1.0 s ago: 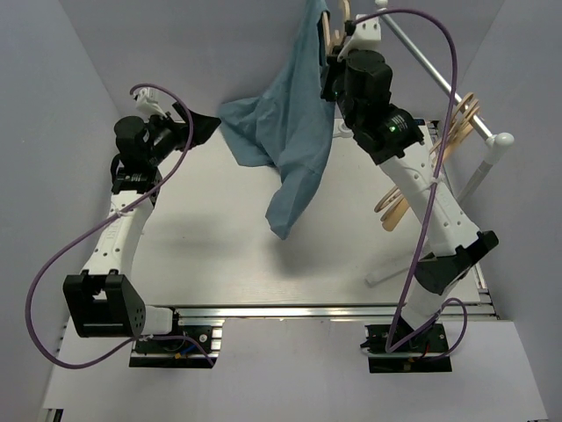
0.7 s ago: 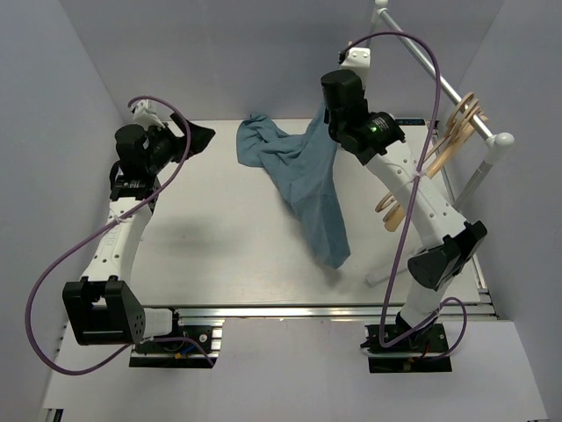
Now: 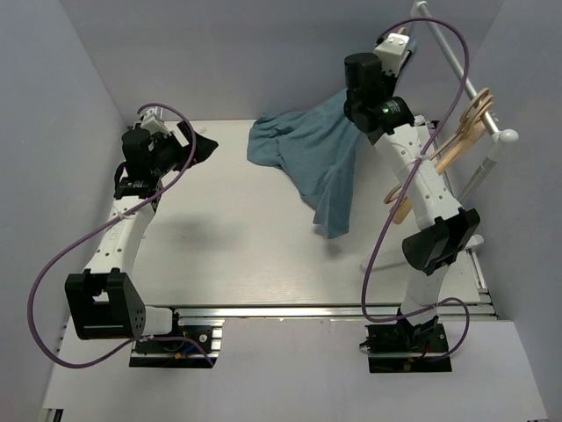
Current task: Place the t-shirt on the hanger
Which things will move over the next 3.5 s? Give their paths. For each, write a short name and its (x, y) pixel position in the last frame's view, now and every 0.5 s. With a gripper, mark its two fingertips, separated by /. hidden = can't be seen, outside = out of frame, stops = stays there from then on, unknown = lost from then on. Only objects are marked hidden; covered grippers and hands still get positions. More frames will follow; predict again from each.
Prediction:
blue t-shirt: (323, 148) (332, 158) (342, 151) (355, 148) (366, 146) (367, 148) (369, 143) (370, 143)
single wooden hanger: (392, 72) (367, 107) (398, 87) (424, 83) (437, 85) stops
bunch of wooden hangers: (439, 158) (444, 151) (448, 150) (441, 150) (445, 150) (446, 148) (447, 146) (450, 145)
robot's left gripper: (196, 151)/(216, 143) (204, 157)/(224, 149) (204, 158)/(224, 152) (205, 154)/(226, 148) (207, 153)/(227, 147) (210, 156)/(229, 150) (208, 157)/(228, 151) (177, 179)/(200, 165)
robot's right gripper: (388, 91)/(389, 91) (361, 121)/(362, 121) (389, 99)/(390, 100) (414, 99)/(415, 99) (434, 94)/(435, 95) (395, 93)/(419, 105) (375, 82)/(408, 92) (294, 169)/(319, 160)

